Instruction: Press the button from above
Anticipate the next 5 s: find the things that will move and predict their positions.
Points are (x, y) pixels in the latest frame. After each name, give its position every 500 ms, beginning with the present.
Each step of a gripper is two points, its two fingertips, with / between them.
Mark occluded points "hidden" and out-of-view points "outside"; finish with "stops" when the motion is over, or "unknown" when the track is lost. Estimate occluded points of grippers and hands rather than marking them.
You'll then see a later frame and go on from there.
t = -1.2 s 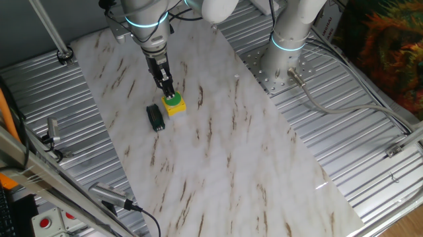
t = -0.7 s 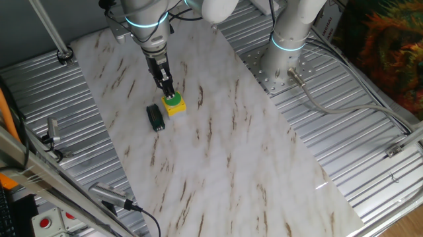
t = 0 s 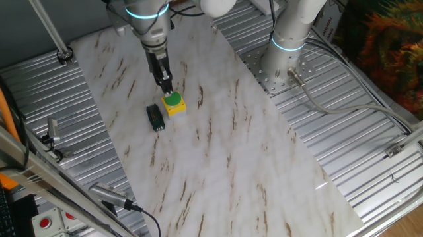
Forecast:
gripper: (168, 95)/(159, 79) (164, 93)/(160, 85) (162, 89)/(162, 89) (162, 89)/(162, 89) (162, 90)/(162, 90) (165, 91)/(165, 91) (164, 94)/(164, 94) (167, 94)/(167, 94) (171, 97)/(171, 97) stops

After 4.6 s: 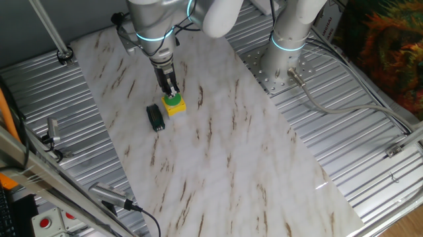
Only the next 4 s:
gripper: (171, 97)/(171, 97) (172, 97)/(172, 97) (172, 97)/(172, 97) (172, 98)/(172, 98) (171, 96)/(171, 96) (172, 91)/(172, 91) (171, 86)/(171, 86) (167, 77)/(167, 77) (165, 76)/(165, 76)

